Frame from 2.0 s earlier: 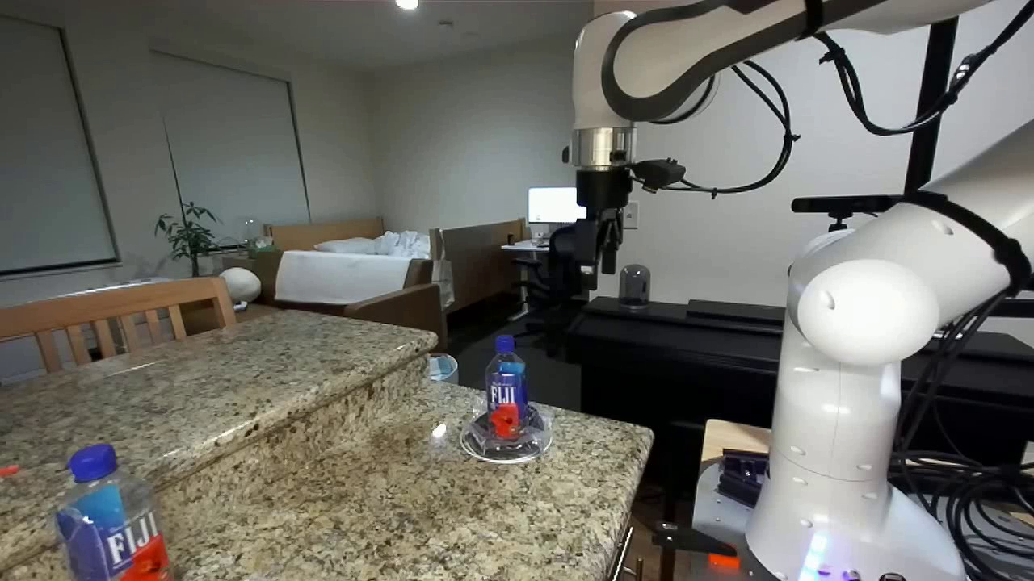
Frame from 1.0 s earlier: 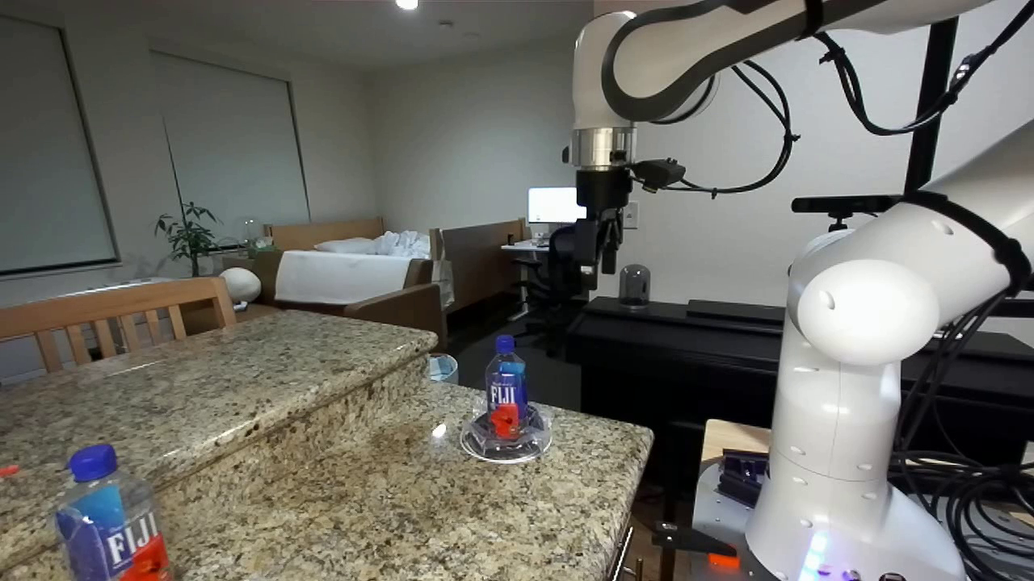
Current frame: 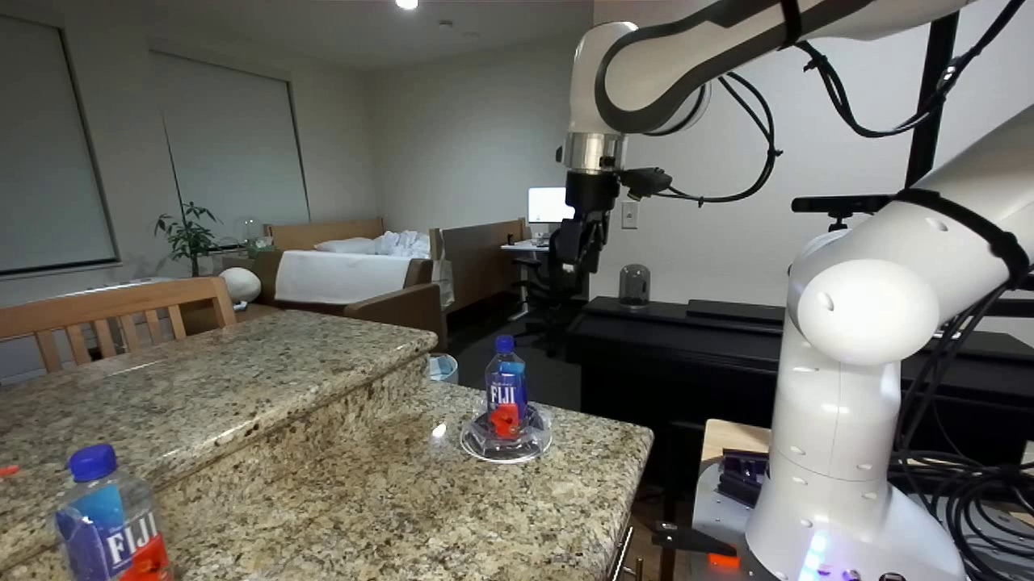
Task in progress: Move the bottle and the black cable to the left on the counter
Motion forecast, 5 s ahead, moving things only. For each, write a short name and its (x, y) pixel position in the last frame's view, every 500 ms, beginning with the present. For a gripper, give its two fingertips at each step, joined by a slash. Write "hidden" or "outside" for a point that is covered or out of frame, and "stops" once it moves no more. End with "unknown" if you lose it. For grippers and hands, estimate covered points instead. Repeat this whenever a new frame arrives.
Fiji water bottle: (506, 391) (506, 391) (506, 391) (506, 391) (506, 391) (505, 391) (504, 392) (485, 386) (444, 384) (397, 407) (357, 463)
gripper: (590, 273)/(571, 287) (546, 298)/(531, 313) (514, 319)/(499, 335) (513, 339)/(497, 355) (514, 353)/(505, 362) (511, 353)/(505, 360) (511, 353)/(506, 359) (491, 344)/(485, 351) (453, 333)/(444, 341) (407, 344)/(395, 355) (367, 389)/(353, 405)

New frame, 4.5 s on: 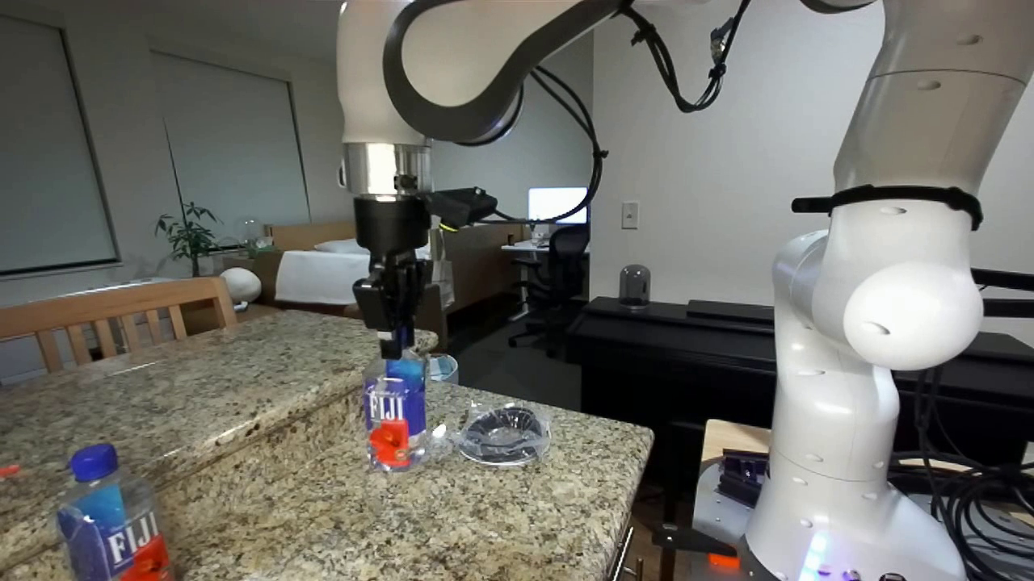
Fiji water bottle: (394, 408) (355, 467) (323, 523) (323, 542) stops
gripper: (404, 346)/(392, 357) (364, 393)/(350, 409) (329, 446)/(314, 467) (318, 463)/(297, 491) (317, 407)/(271, 452) (389, 335)/(357, 359) (486, 329)/(477, 344) (543, 351)/(542, 362) (556, 372)/(554, 385) (550, 379)/(548, 396) (545, 389)/(544, 407)

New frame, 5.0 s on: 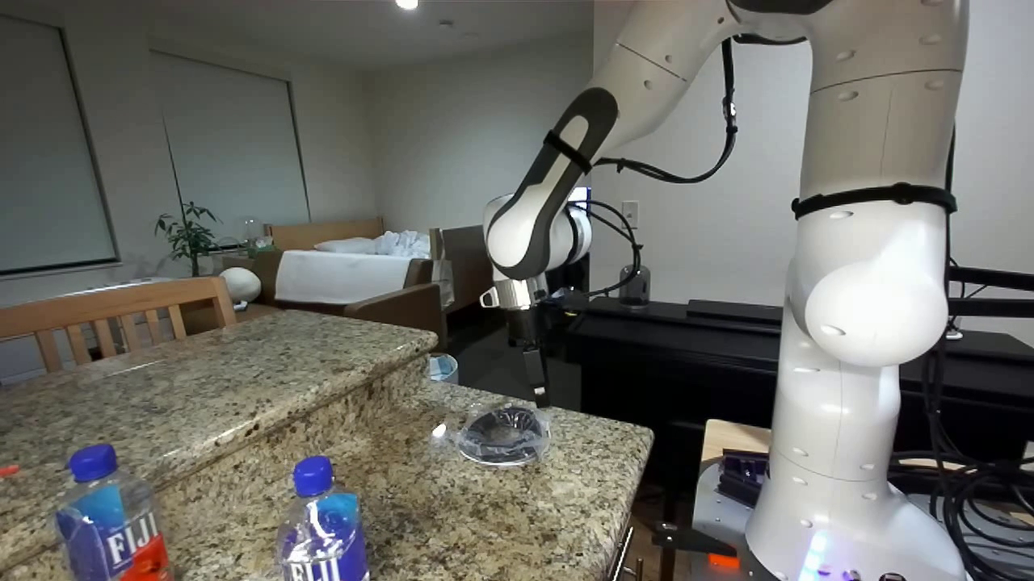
black cable in plastic bag: (502, 432) (501, 432) (496, 434) (489, 437) (483, 441) (482, 441) (481, 442) stops
coiled white cable: (501, 439) (501, 439) (498, 441) (492, 445) (486, 447) (484, 448) (481, 448) stops
gripper: (545, 389)/(544, 407) (536, 413)/(535, 433) (529, 424)/(529, 434) (523, 428)/(523, 430) (515, 423)/(515, 425) (502, 412)/(502, 414) (501, 404)/(495, 418) (499, 401)/(488, 425) (484, 402)/(468, 425) (480, 426)/(465, 446) (479, 431)/(473, 440)

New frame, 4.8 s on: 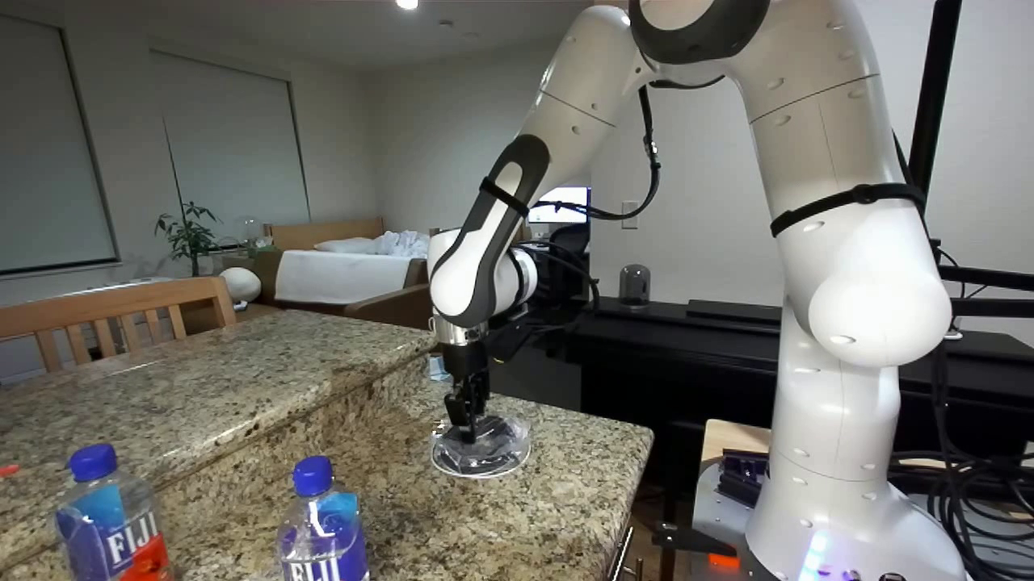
black cable in plastic bag: (478, 442) (465, 447) (455, 436) (445, 425) (428, 415) (370, 418) (312, 422) (270, 437) (191, 528) (133, 575) hidden
gripper: (479, 430)/(469, 443) (479, 433)/(475, 440) (477, 433)/(473, 440) (465, 419)/(461, 426) (453, 389)/(449, 396) (409, 373)/(403, 381) (359, 385)/(349, 395) (334, 389)/(321, 400) (275, 457)/(259, 473) (194, 538)/(173, 559) outside

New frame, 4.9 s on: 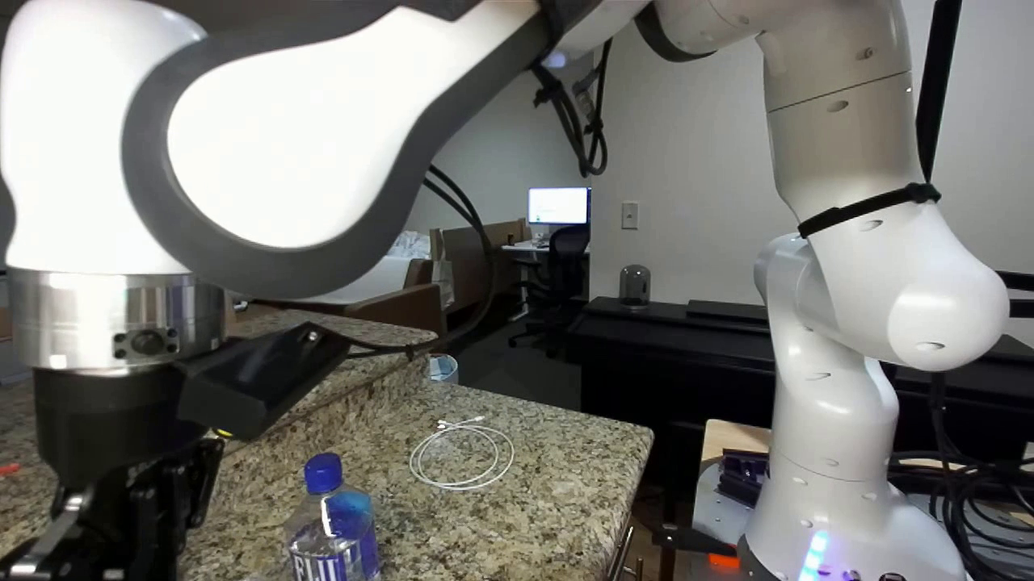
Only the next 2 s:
gripper: outside (172, 579)/outside (217, 462)/(118, 534) (322, 376)/(251, 421) (424, 352)/(375, 388)

